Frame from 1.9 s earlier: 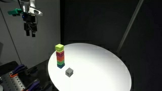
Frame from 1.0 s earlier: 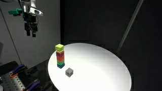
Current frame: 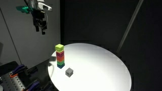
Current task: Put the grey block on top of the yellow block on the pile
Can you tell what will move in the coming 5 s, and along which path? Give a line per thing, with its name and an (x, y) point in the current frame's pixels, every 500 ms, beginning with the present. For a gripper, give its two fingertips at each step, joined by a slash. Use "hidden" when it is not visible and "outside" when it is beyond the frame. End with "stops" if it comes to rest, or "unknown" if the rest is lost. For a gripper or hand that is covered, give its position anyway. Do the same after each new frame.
gripper: (43, 34)/(38, 32) (48, 36)/(43, 32) (53, 39)/(48, 35) (58, 45)/(52, 39) (62, 52)/(56, 45) (64, 60)/(58, 53) (68, 66)/(62, 58) (72, 65)/(65, 59) stops

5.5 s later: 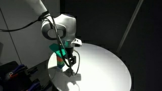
gripper: (71, 66)/(64, 60) (71, 68)/(64, 62) (71, 69)/(65, 63) (73, 71)/(66, 65) (74, 73)/(67, 67) (73, 72)/(66, 67) (73, 72)/(66, 67) (73, 73)/(66, 68) (73, 74)/(66, 69) stops

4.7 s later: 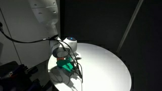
grey block: (69, 72) (69, 72) (69, 72) (69, 72) (70, 72) (71, 70) (71, 67) (71, 63) (70, 61) (71, 57) (70, 51)
gripper: (73, 74)/(66, 69) (73, 75)/(66, 70) (72, 75)/(67, 71) (72, 75)/(68, 72) (73, 73)/(69, 70) (73, 71)/(68, 69) (73, 69)/(69, 66) (72, 65)/(68, 62) (72, 62)/(67, 59) (72, 58)/(67, 55) (72, 52)/(67, 49)

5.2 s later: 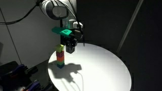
grey block: (70, 49) (70, 49) (70, 49) (70, 49) (71, 47) (71, 45) (68, 44) (66, 42) (65, 41) (64, 40) (63, 39)
gripper: (72, 50)/(67, 48) (71, 50)/(67, 48) (71, 50)/(67, 48) (72, 50)/(67, 48) (73, 49)/(68, 46) (73, 46)/(68, 44) (71, 43)/(66, 41) (68, 42)/(63, 40) (67, 41)/(62, 40) (66, 40)/(61, 39) (65, 39)/(60, 38)

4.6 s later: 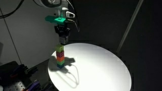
grey block: (64, 40) (63, 39) (62, 40) (60, 41) (60, 42) (60, 42) (60, 42) (60, 43) (59, 43) stops
gripper: (65, 40)/(60, 38) (65, 39)/(60, 38) (63, 40)/(58, 39) (62, 42)/(57, 41) (62, 43)/(57, 41) (62, 43)/(57, 41) (61, 43)/(56, 41) (61, 43)/(56, 42) (61, 44)/(56, 42) (63, 43)/(55, 41) (64, 43)/(55, 40)

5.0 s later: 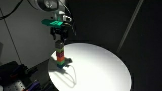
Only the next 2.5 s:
gripper: (64, 43)/(55, 40) (65, 39)/(56, 36) (65, 36)/(57, 33) (63, 35)/(55, 32) (57, 34)/(49, 31) (54, 33)/(45, 29)

